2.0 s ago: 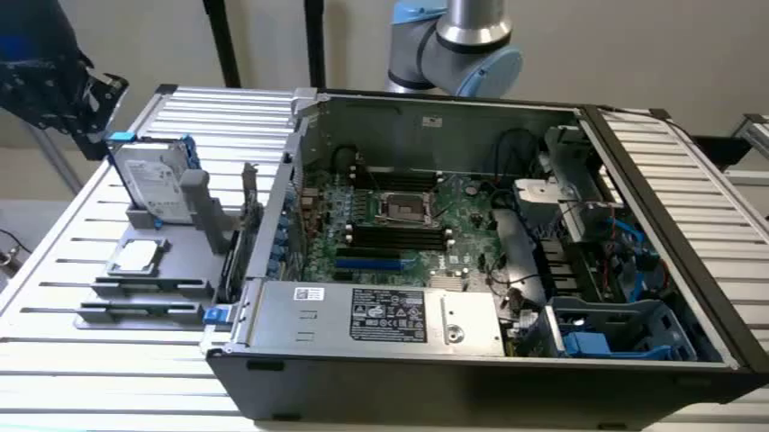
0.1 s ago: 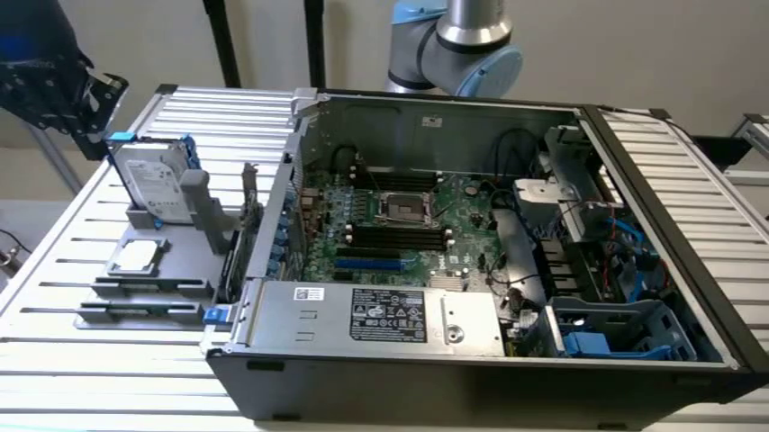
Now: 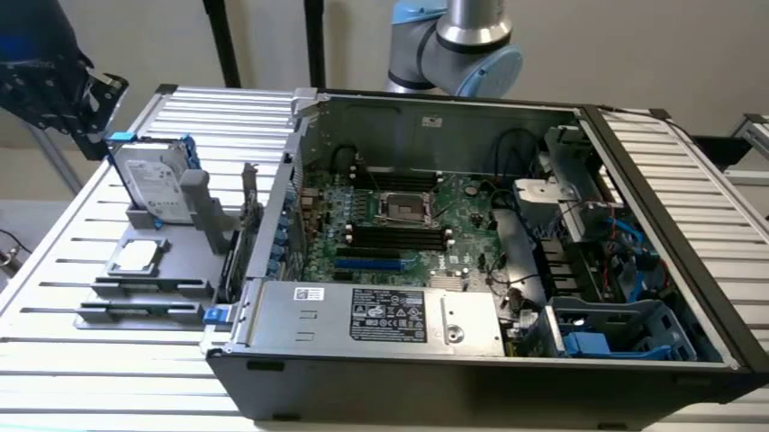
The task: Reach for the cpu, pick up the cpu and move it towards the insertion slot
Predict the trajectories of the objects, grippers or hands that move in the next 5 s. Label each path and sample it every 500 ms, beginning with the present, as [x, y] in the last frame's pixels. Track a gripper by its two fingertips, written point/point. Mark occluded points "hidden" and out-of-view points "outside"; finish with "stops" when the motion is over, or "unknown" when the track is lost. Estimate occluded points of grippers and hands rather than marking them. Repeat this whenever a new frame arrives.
gripper: [100, 156]/[99, 156] [97, 156]/[96, 156] [92, 157]/[91, 156] [87, 156]/[86, 156] [85, 157]/[85, 157] [92, 157]/[78, 157] [102, 157]/[67, 155] [110, 157]/[57, 155] [114, 163]/[54, 161] [119, 171]/[60, 169] [123, 178]/[65, 177]

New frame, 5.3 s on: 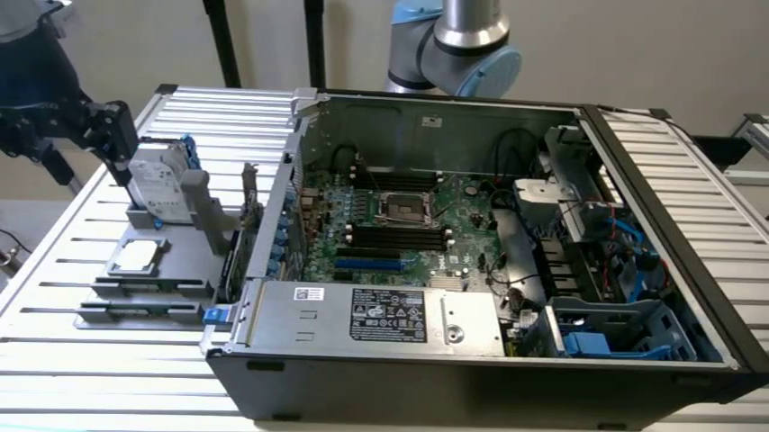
gripper: [126, 182]/[68, 181] [129, 189]/[72, 187] [133, 195]/[77, 194] [137, 202]/[81, 200] [140, 207]/[85, 206] [143, 213]/[90, 212] [146, 219]/[93, 218] [149, 224]/[97, 223] [151, 229]/[100, 228] [154, 234]/[103, 233] [156, 238]/[106, 237]

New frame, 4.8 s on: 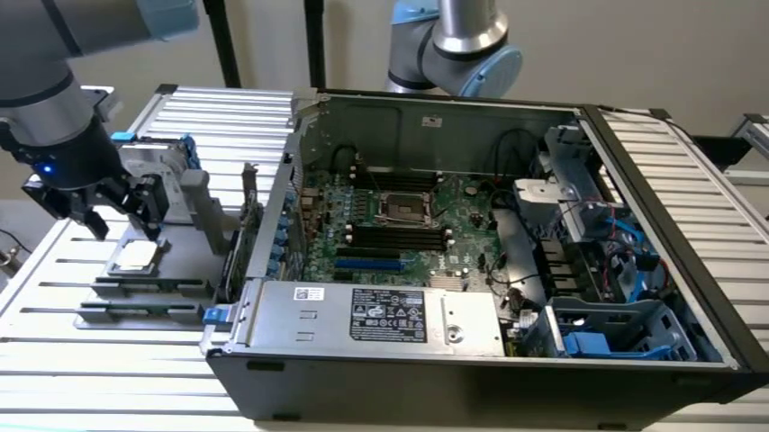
gripper: [155, 236]/[105, 236] [158, 241]/[108, 240] [157, 245]/[108, 244] [158, 249]/[110, 248] stops

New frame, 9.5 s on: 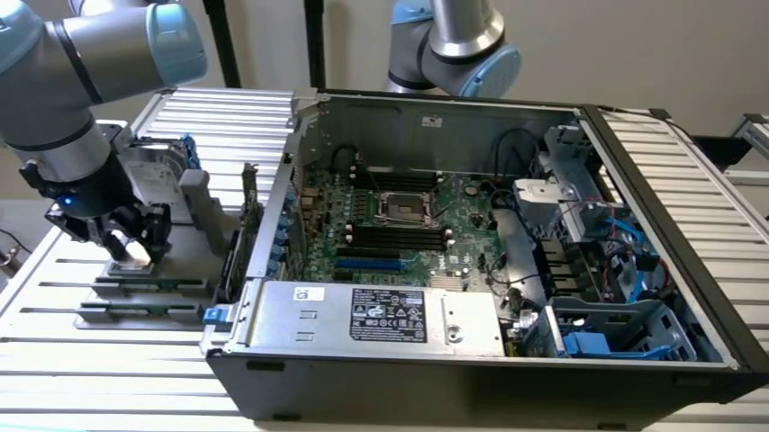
silver square CPU: [136, 256] [133, 247] [128, 237] [121, 225] [114, 213] [107, 201] [107, 189] [112, 177] [117, 164] [122, 151] [139, 146]
gripper: [156, 256]/[122, 255] [153, 250]/[117, 249] [147, 240]/[110, 239] [140, 230]/[102, 229] [134, 218]/[94, 217] [128, 206]/[87, 205] [128, 194]/[85, 193] [129, 182]/[85, 181] [136, 168]/[90, 167] [152, 156]/[105, 154] [171, 147]/[122, 145]

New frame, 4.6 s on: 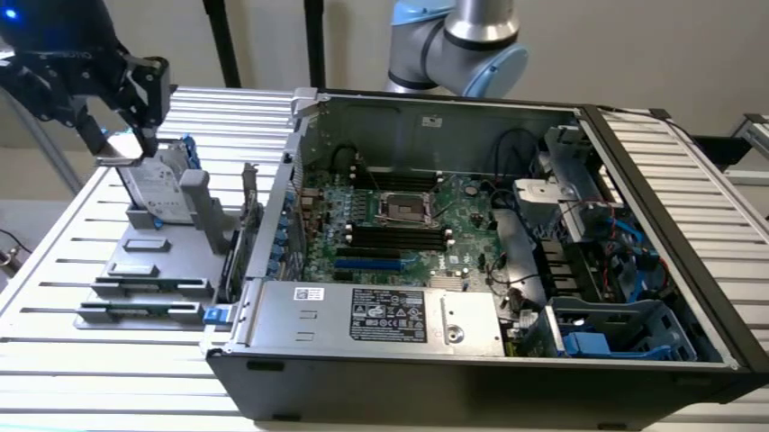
silver square CPU: [123, 149] [143, 146] [164, 142] [184, 139] [205, 136] [227, 135] [250, 135] [273, 135] [296, 135] [319, 136] [341, 136]
gripper: [156, 154]/[108, 152] [175, 146]/[126, 144] [196, 142]/[148, 140] [219, 141]/[171, 139] [241, 141]/[194, 139] [264, 141]/[217, 139] [287, 142]/[240, 139] [309, 143]/[263, 141] [332, 144]/[287, 142] [354, 145]/[310, 143] [376, 146]/[332, 144]

